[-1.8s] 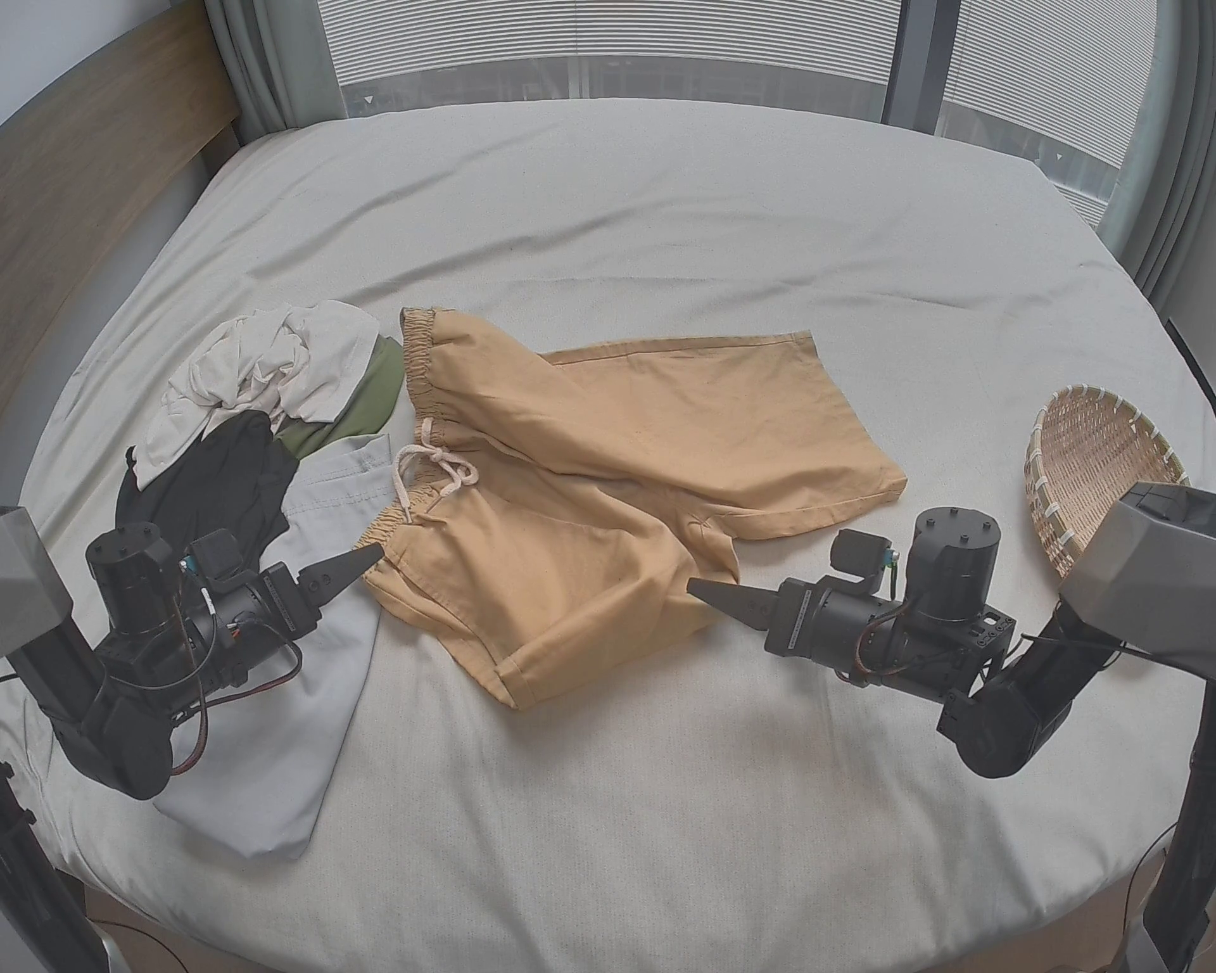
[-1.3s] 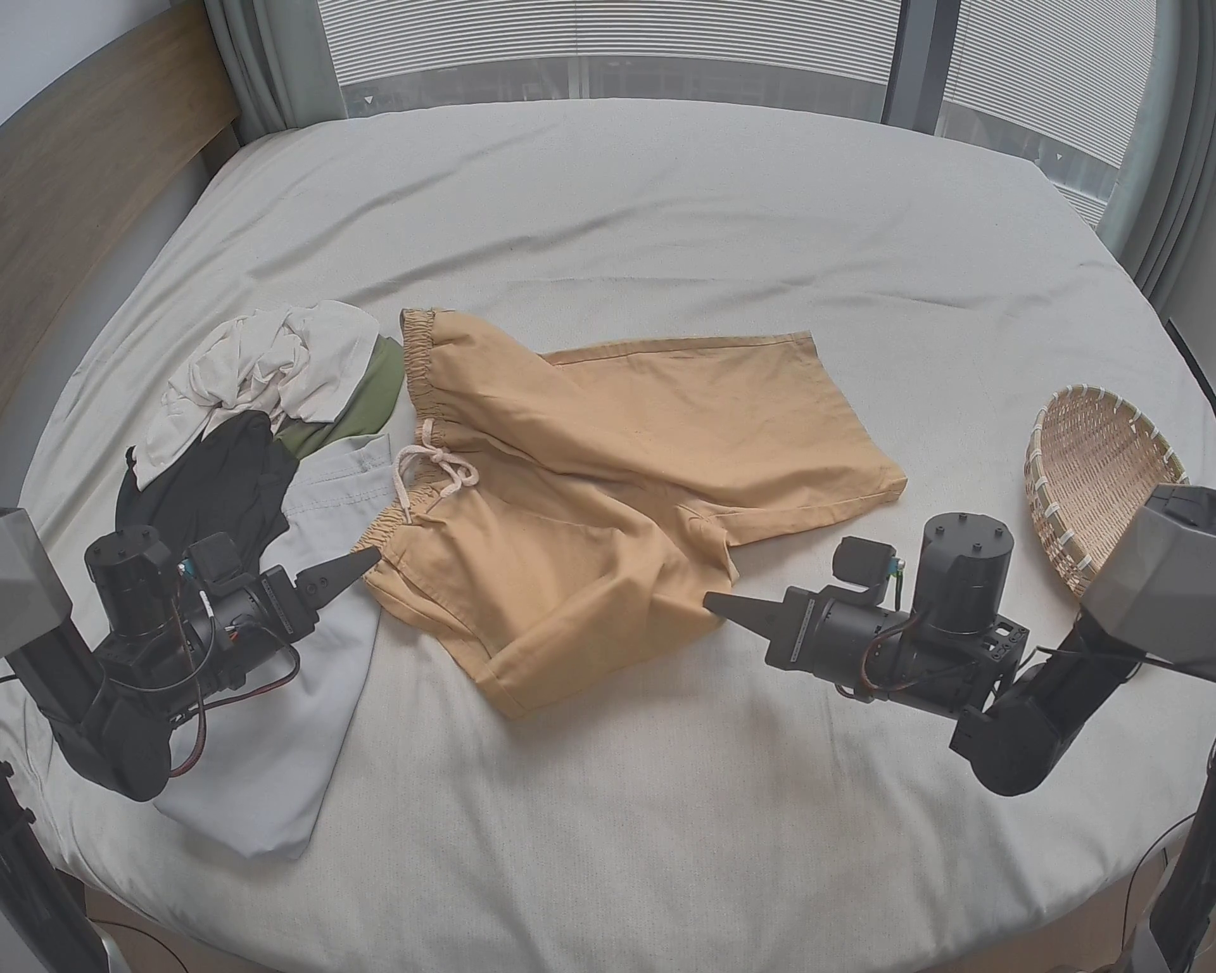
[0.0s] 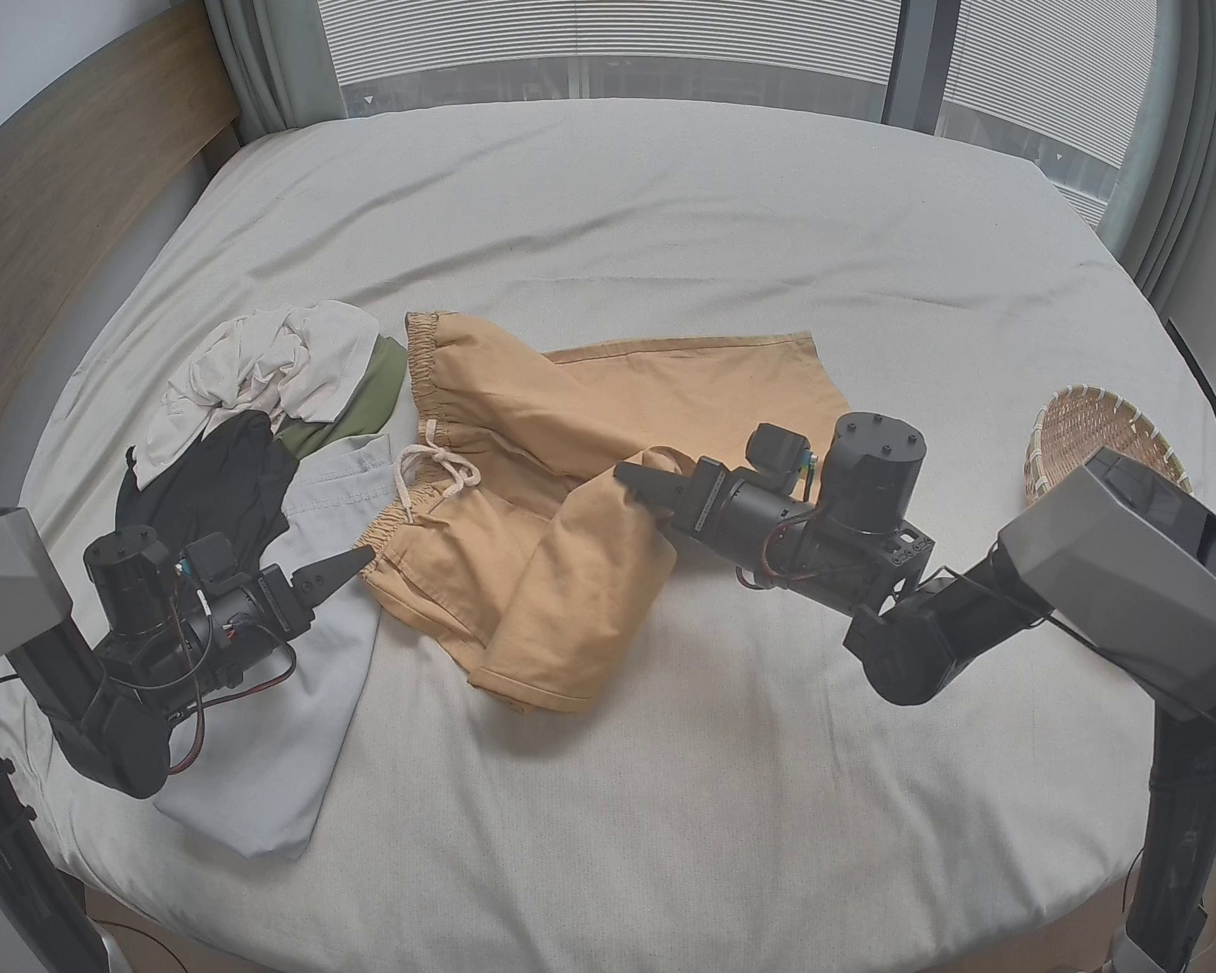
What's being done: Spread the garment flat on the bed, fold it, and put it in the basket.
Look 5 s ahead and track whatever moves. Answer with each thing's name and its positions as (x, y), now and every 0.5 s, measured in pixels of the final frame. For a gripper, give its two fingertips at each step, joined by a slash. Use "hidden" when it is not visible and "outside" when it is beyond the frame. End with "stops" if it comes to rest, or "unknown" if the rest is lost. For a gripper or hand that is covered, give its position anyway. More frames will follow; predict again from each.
robot's right gripper: (617, 462)/(624, 466) (637, 462)/(691, 495) (695, 545)/(753, 564) (640, 549)/(699, 564) (596, 540)/(656, 559) (680, 455)/(720, 504) (667, 598)/(731, 591) (676, 597)/(681, 597) (703, 609)/(706, 609) (690, 526)/(693, 526) (604, 501)/(609, 503)

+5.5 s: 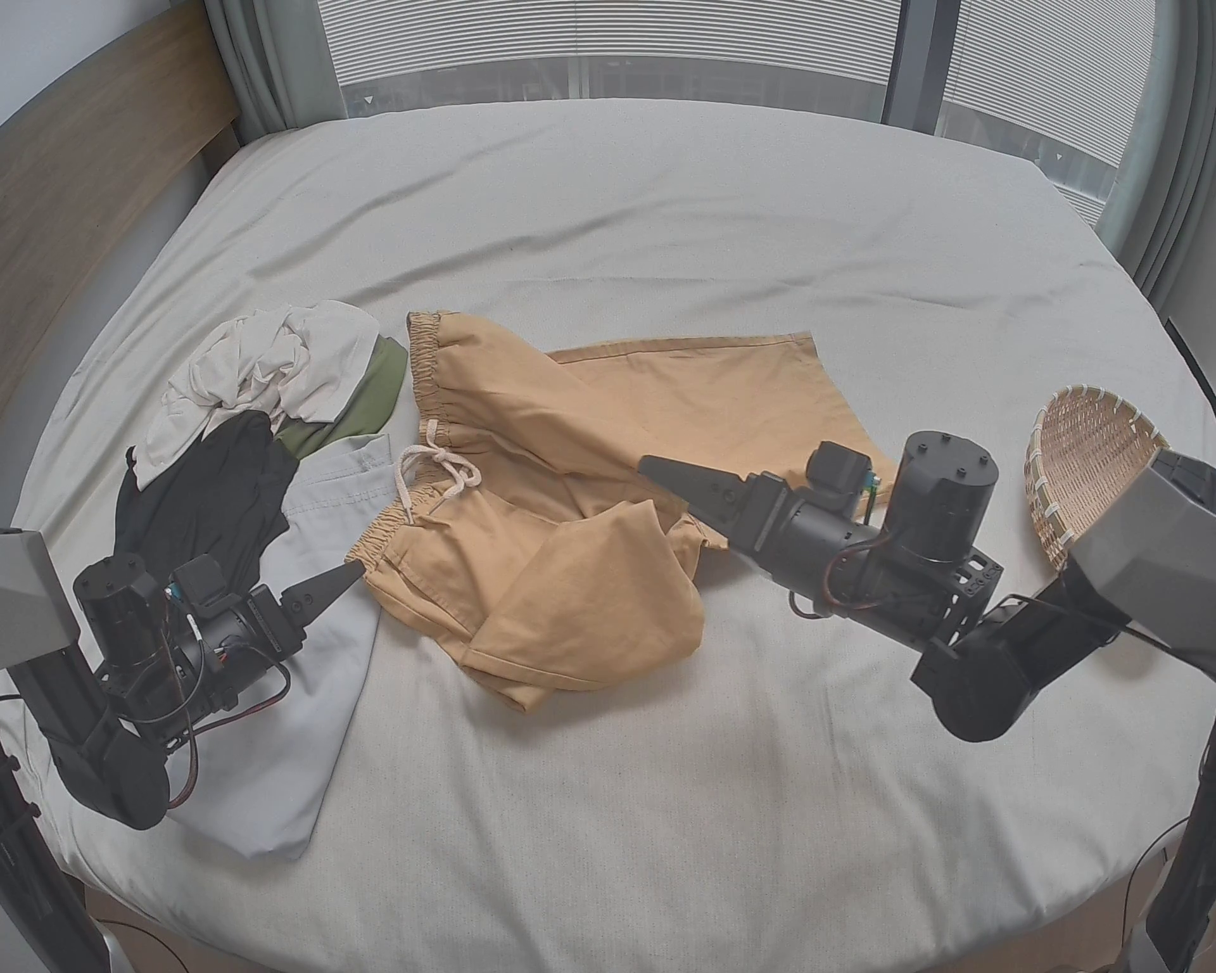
robot's right gripper: (660, 458)/(707, 501) (693, 506)/(744, 552) (666, 526)/(697, 552) (691, 554)/(693, 556) (739, 555)/(741, 557) (726, 554)/(764, 588) (681, 585)/(733, 622) (640, 613)/(691, 653) (620, 613)/(663, 654) (697, 615)/(699, 618) (824, 522)/(825, 525)

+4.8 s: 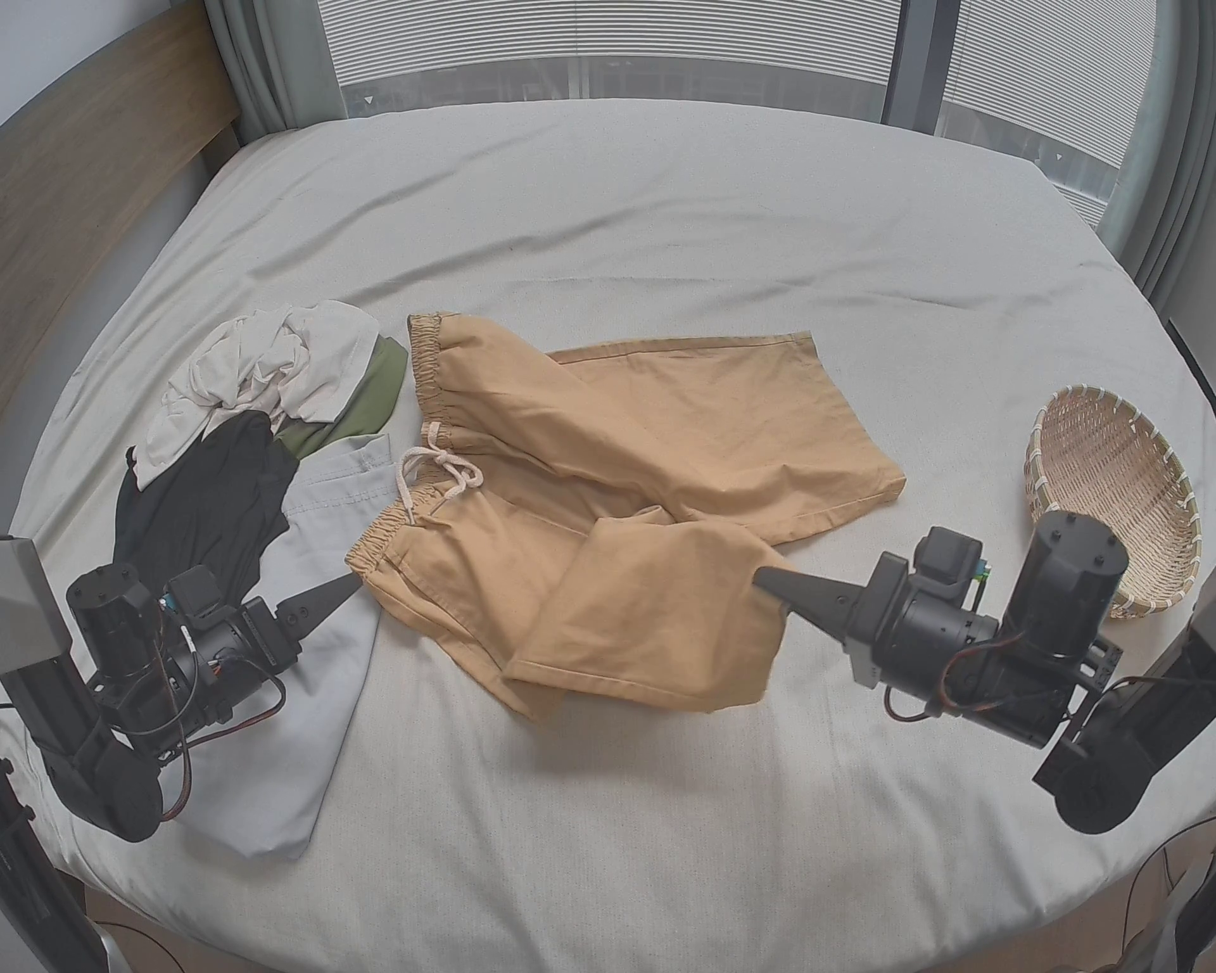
tan drawstring shorts: (619, 502) (631, 496) (631, 512) (631, 528) (632, 528) (634, 529) (632, 533) (629, 538) stops
robot's left gripper: (313, 606)/(356, 580) (317, 611)/(360, 584) (338, 620)/(382, 594) (349, 596)/(394, 570) (368, 583)/(415, 556) (392, 569)/(396, 567) (370, 610)/(374, 608) (346, 646)/(349, 644) (347, 638)/(350, 636) (351, 642)/(354, 640) (353, 646)/(357, 644)
robot's right gripper: (771, 561)/(772, 564) (879, 454)/(880, 458) (889, 549)/(890, 552) (877, 642)/(878, 645) (879, 632)/(881, 635) (883, 641)/(884, 643) (885, 664)/(887, 666) (875, 687)/(877, 688) (855, 673)/(900, 692) (818, 740)/(875, 730) (802, 753)/(857, 741)

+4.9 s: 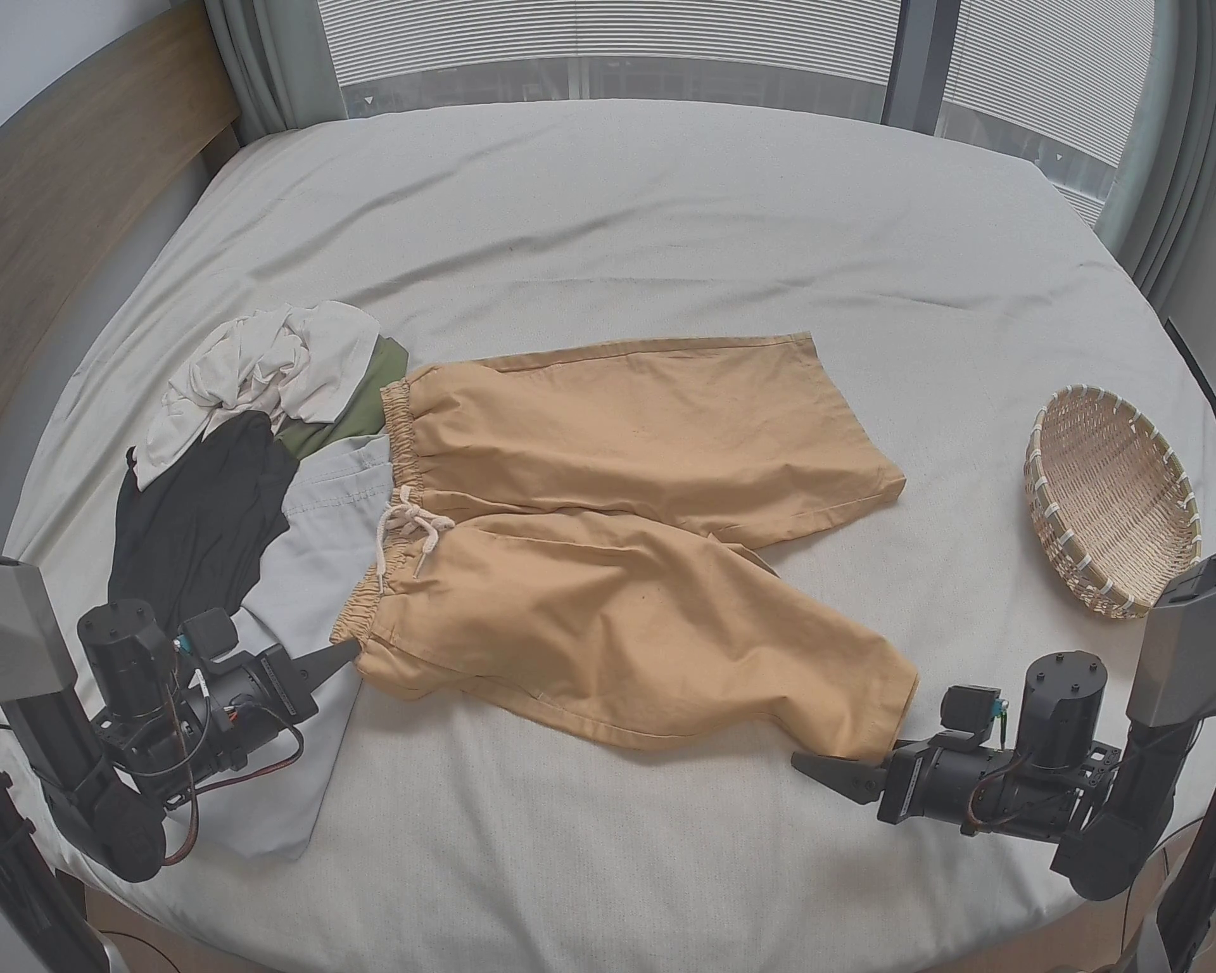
tan drawstring shorts: (627, 544) (629, 545) (631, 564) (631, 578) (631, 580) (626, 586) stops
robot's left gripper: (353, 646)/(356, 644) (350, 641)/(353, 640) (338, 667)/(341, 665) (335, 676)/(338, 674) (327, 667)/(329, 665) (312, 691)/(315, 688) (286, 685)/(326, 654) (284, 670)/(320, 636) stops
robot's right gripper: (799, 753)/(858, 740) (837, 751)/(840, 751) (845, 790)/(848, 790) (851, 830)/(853, 831) (858, 824)/(861, 824) (863, 843)/(866, 843) (849, 770)/(897, 778) (860, 659)/(890, 709) (838, 650)/(860, 715) (855, 564)/(864, 644) (868, 617)/(894, 685)

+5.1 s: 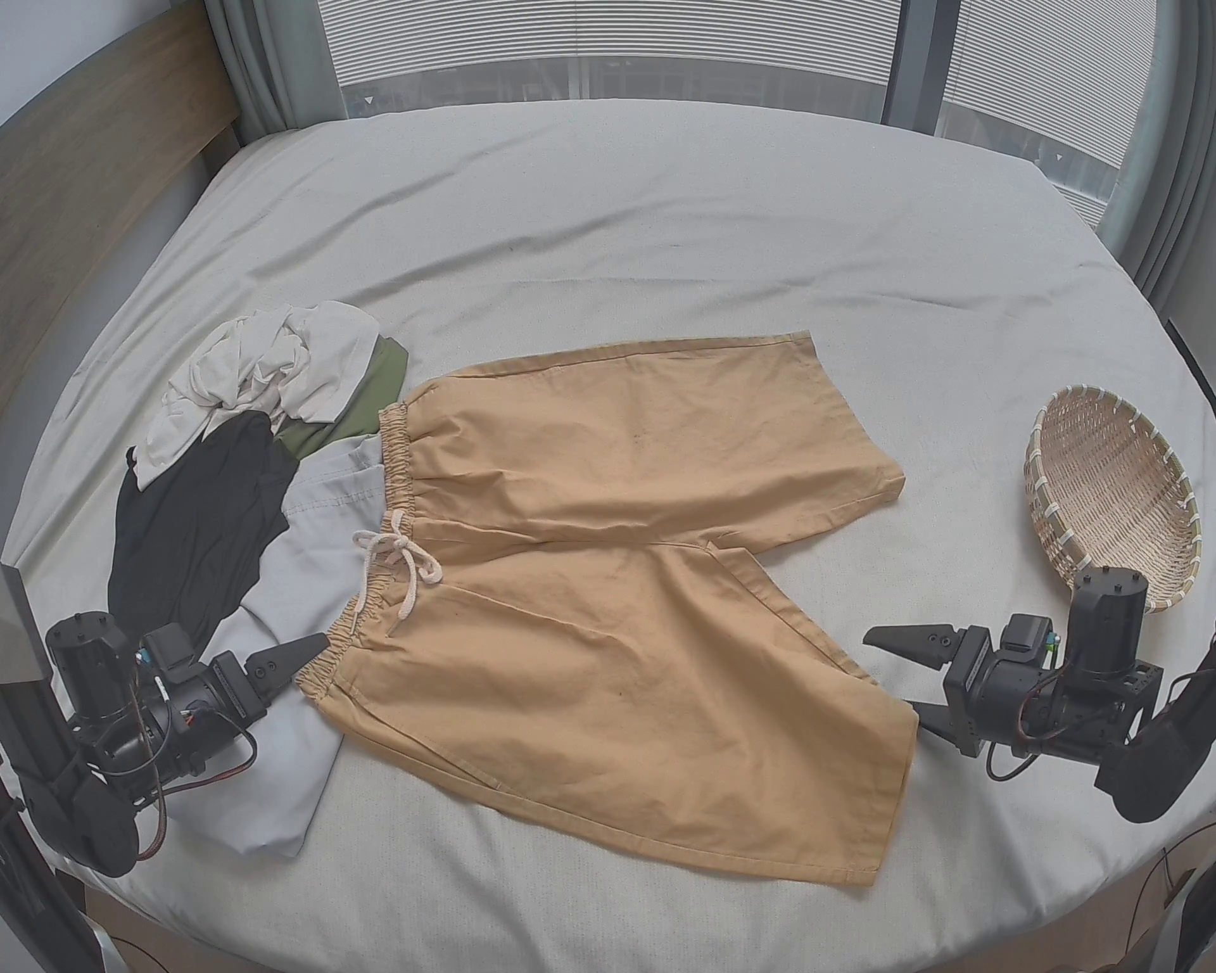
tan drawstring shorts: (621, 593) (621, 593) (621, 593) (626, 593) (639, 593) stops
robot's left gripper: (286, 674)/(323, 640) (287, 677)/(324, 644) (286, 679)/(323, 646) (287, 679)/(324, 646) (290, 678)/(327, 645) (313, 700)/(353, 671) (320, 709)/(365, 686) (333, 690)/(380, 671) (360, 677)/(373, 671) (359, 716)/(363, 714) (357, 721)/(361, 719)
robot's right gripper: (873, 633)/(901, 699) (872, 642)/(900, 712) (871, 670)/(878, 689) (889, 650)/(890, 655) (923, 553)/(924, 557) (941, 527)/(942, 531) (933, 489)/(952, 558) (942, 521)/(959, 593) (943, 545)/(960, 614) (892, 687)/(929, 729) (876, 752)/(927, 778)

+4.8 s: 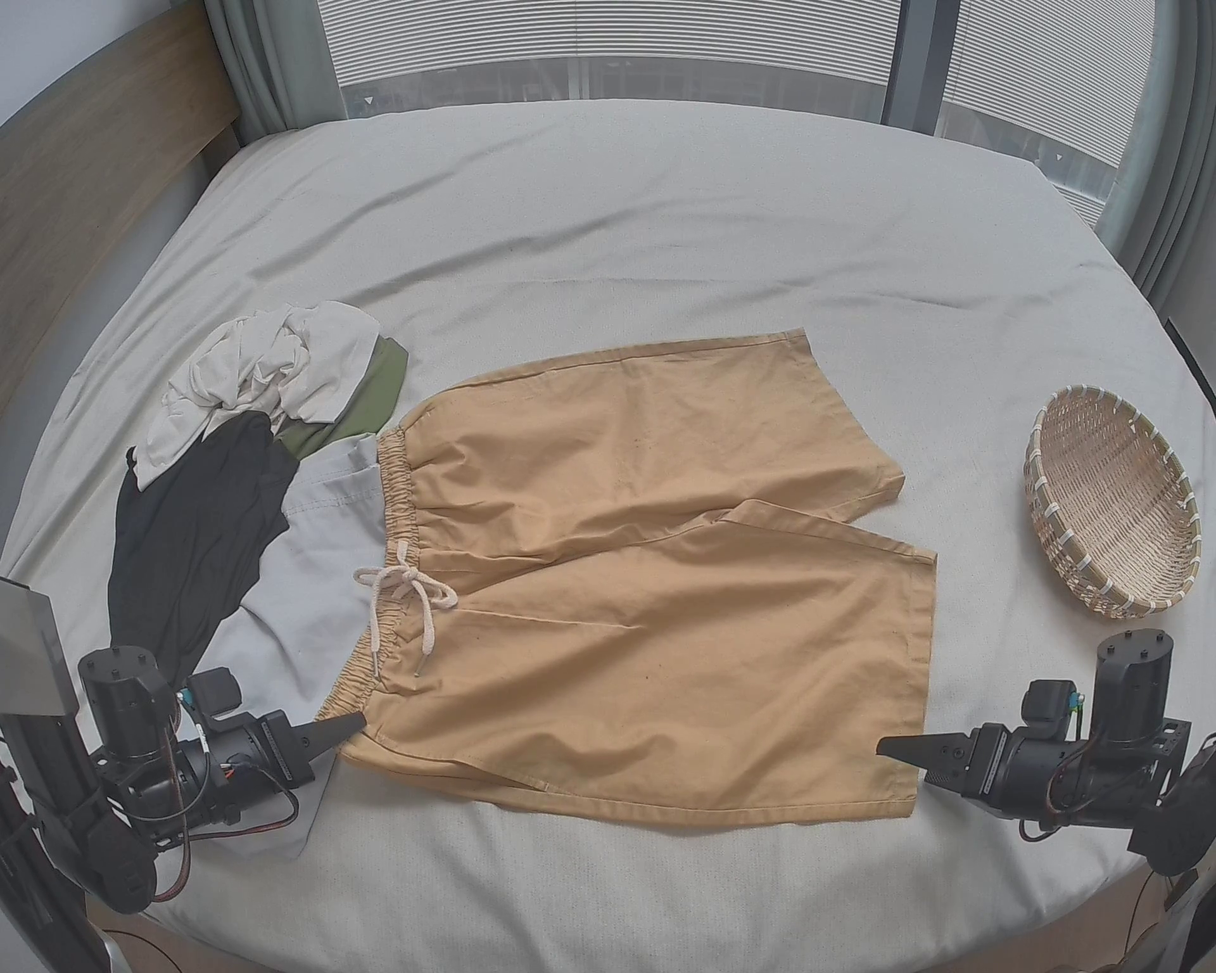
tan drawstring shorts: (648, 593) (648, 593) (648, 593) (643, 590) (643, 591) (644, 594) (644, 595) (644, 597) (644, 597) (643, 620) (640, 659)
robot's left gripper: (357, 721)/(361, 720) (355, 715)/(359, 713) (356, 715)/(360, 713) (346, 679)/(349, 677) (346, 703)/(350, 702) (351, 709)/(354, 707) (352, 711)/(356, 710) (352, 711)/(356, 710) (352, 710)/(356, 709) (348, 735)/(352, 734) (345, 815)/(350, 815)
robot's right gripper: (884, 741)/(931, 769) (857, 774)/(912, 795) (886, 799)/(890, 801) (899, 782)/(902, 783) (862, 751)/(912, 773) (873, 777)/(890, 783) (883, 782)/(887, 784) (851, 773)/(906, 795) (880, 799)/(883, 800) (893, 816)/(896, 817) (928, 871)/(931, 871)

